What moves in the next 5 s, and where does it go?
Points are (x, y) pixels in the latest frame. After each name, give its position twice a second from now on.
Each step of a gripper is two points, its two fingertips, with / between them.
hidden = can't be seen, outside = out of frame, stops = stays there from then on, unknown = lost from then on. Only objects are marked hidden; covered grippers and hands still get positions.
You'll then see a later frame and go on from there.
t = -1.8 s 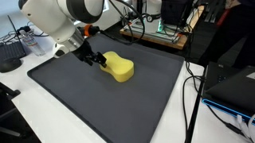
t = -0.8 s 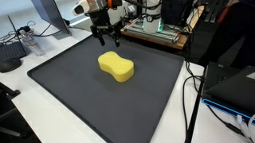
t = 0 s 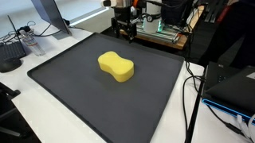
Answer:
gripper: (118, 38)/(130, 43) (120, 38)/(130, 45) (124, 36)/(137, 43) (127, 24)/(143, 32) (128, 16)/(147, 25) (129, 21)/(149, 30) (135, 39)/(154, 47) (129, 56)/(147, 64) (121, 64)/(138, 71) (112, 64)/(127, 70) (106, 63)/(117, 69)

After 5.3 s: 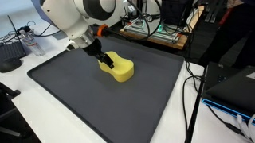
gripper: (103, 61)/(112, 67) (101, 60)/(110, 66) (92, 58)/(99, 64) (90, 57)/(93, 62) (90, 57)/(92, 61) (94, 57)/(95, 60) (96, 54)/(97, 54) (101, 49)/(103, 48) (107, 45)/(110, 45) (108, 41)/(113, 42) (100, 32)/(109, 36)

